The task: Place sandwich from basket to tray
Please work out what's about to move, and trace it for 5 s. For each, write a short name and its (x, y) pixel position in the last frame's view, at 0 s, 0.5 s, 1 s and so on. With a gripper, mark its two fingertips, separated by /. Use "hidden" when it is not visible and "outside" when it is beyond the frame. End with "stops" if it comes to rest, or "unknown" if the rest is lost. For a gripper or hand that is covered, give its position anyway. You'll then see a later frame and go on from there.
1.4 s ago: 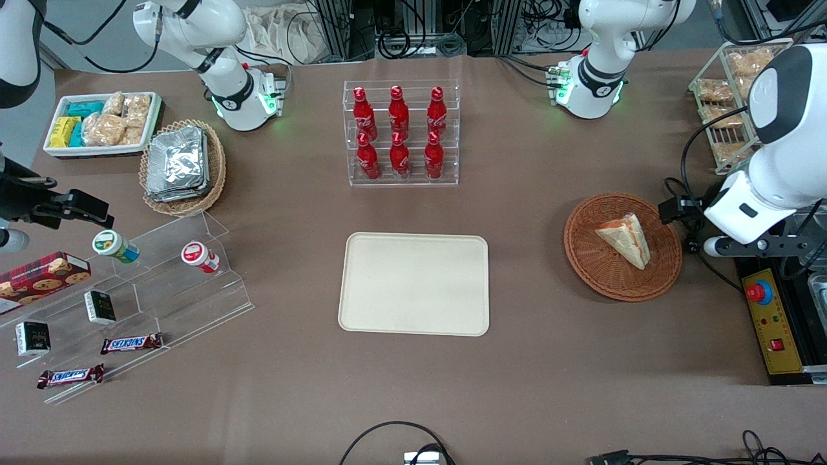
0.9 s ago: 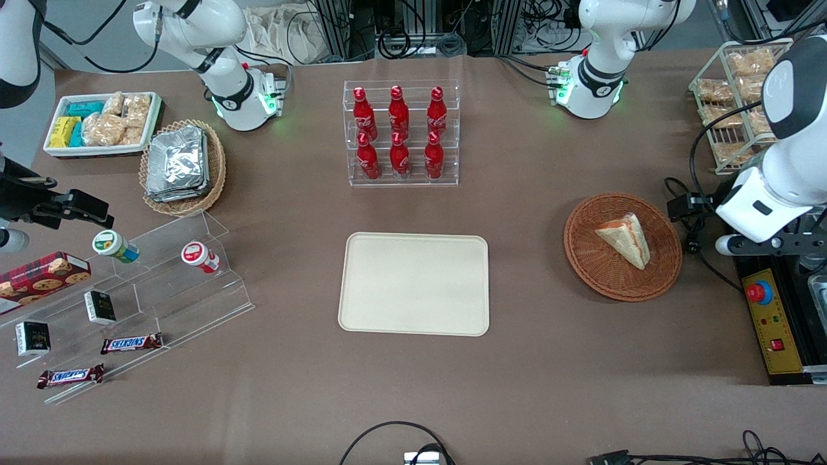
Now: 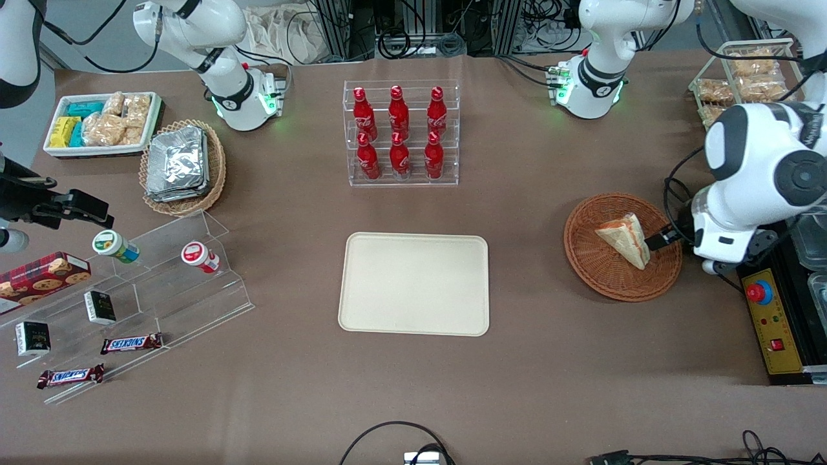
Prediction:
wrapped triangular sandwich: (625, 239) (625, 239) (625, 239) (625, 239) (627, 240) (649, 242) (660, 246) (582, 260) hidden hidden hidden
gripper: (652, 241)/(686, 220) (635, 237)/(662, 213) (622, 242)/(647, 218) (613, 239)/(636, 216) (616, 236)/(629, 223) (632, 233)/(640, 225) (662, 233)/(669, 228) (579, 246)/(589, 244) (488, 252)/(497, 252) (466, 260)/(474, 260) (459, 260)/(479, 259)

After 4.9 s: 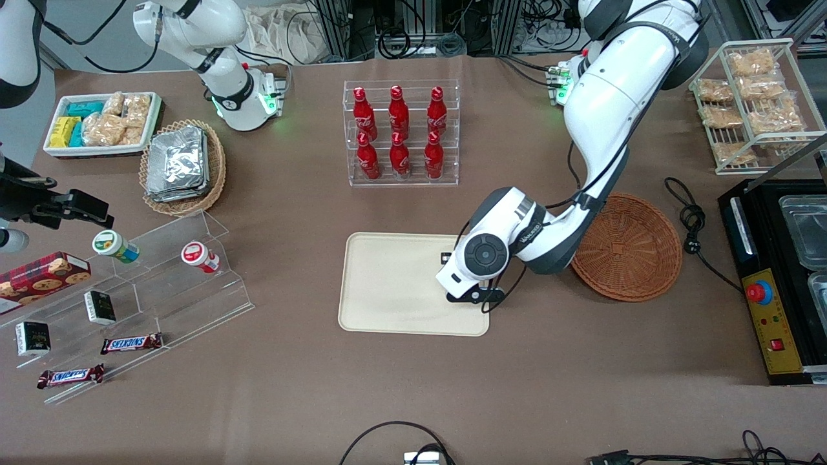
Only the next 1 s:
gripper: (461, 260)/(478, 259) (453, 263)/(488, 261) (482, 264)/(521, 259)

